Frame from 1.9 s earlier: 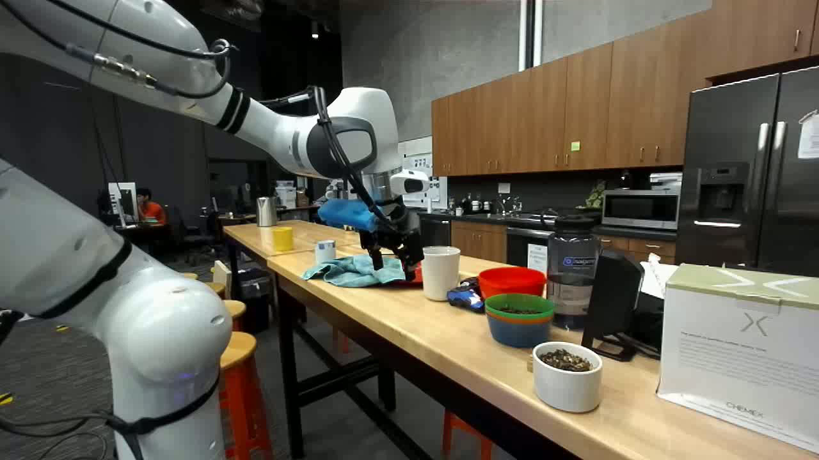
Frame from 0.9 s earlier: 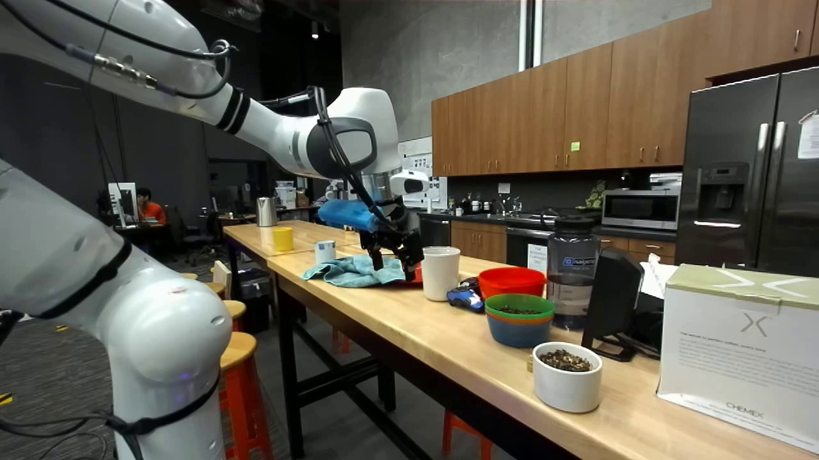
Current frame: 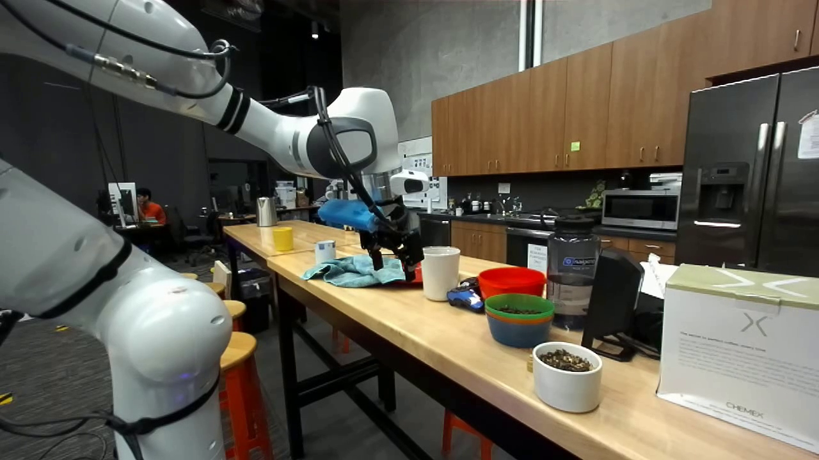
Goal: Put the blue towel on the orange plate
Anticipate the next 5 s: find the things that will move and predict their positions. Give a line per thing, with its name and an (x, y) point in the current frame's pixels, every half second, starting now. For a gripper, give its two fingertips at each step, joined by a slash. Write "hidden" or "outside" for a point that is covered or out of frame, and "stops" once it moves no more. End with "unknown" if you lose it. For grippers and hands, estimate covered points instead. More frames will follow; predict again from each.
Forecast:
gripper: (411, 282)/(381, 271) (411, 282)/(381, 271) (411, 282)/(381, 271) (411, 282)/(381, 271) (411, 282)/(381, 271) (411, 282)/(381, 271) (411, 280)/(382, 269) (416, 241)/(386, 233) (397, 227)/(366, 219) (381, 240)/(350, 233) (394, 289)/(362, 286)

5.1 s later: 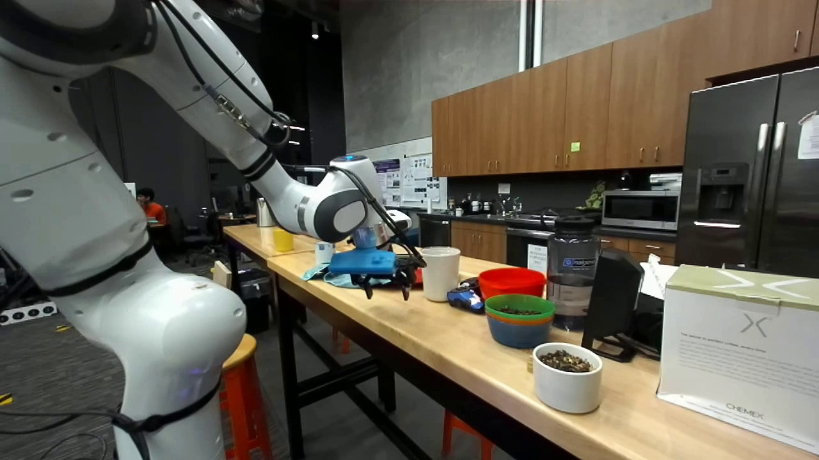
gripper: (406, 298)/(373, 298) (423, 308)/(389, 307) (401, 252)/(371, 245) (386, 235)/(359, 227) (381, 249)/(354, 243) (396, 256)/(367, 251) (390, 266)/(362, 260) (391, 268)/(363, 263) (398, 274)/(369, 270) (394, 277)/(366, 273) (387, 280)/(364, 277)

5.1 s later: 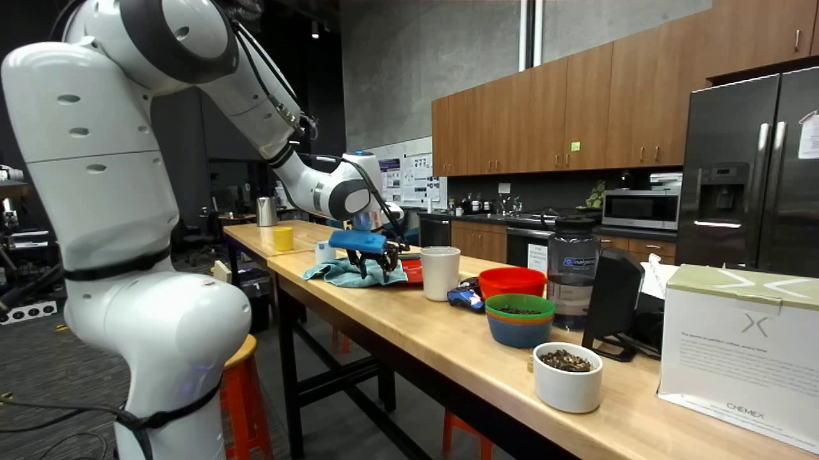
blue towel: (357, 271) (357, 271) (359, 269) (362, 264) (367, 258) (374, 256) (381, 255) (388, 253) (380, 261) (370, 267) (370, 267)
gripper: (386, 281)/(365, 278) (376, 281)/(372, 280) (379, 271)/(378, 271) (388, 237)/(388, 236) (387, 224)/(386, 224) (384, 202)/(384, 202) (398, 203)/(398, 203) (419, 215)/(418, 216) (423, 227)/(421, 228) (427, 228)/(412, 233) (423, 215)/(397, 219)

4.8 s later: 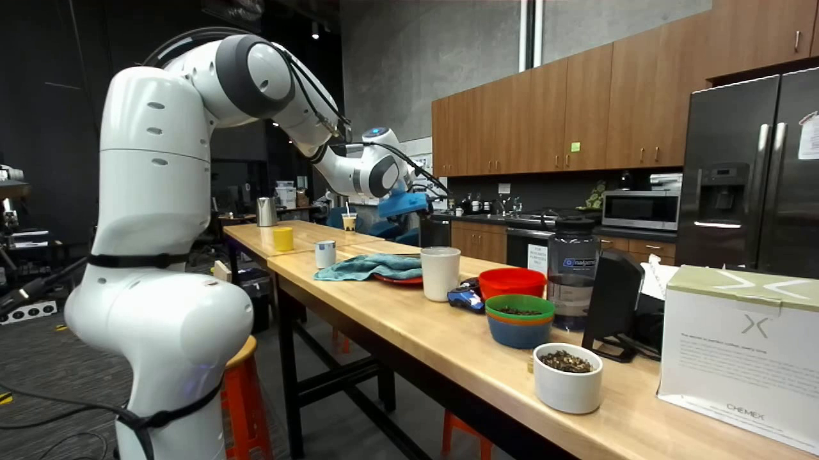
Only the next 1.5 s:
gripper: (426, 222)/(403, 227) (418, 207)/(392, 208) (404, 211)/(378, 208) (393, 220)/(368, 215)

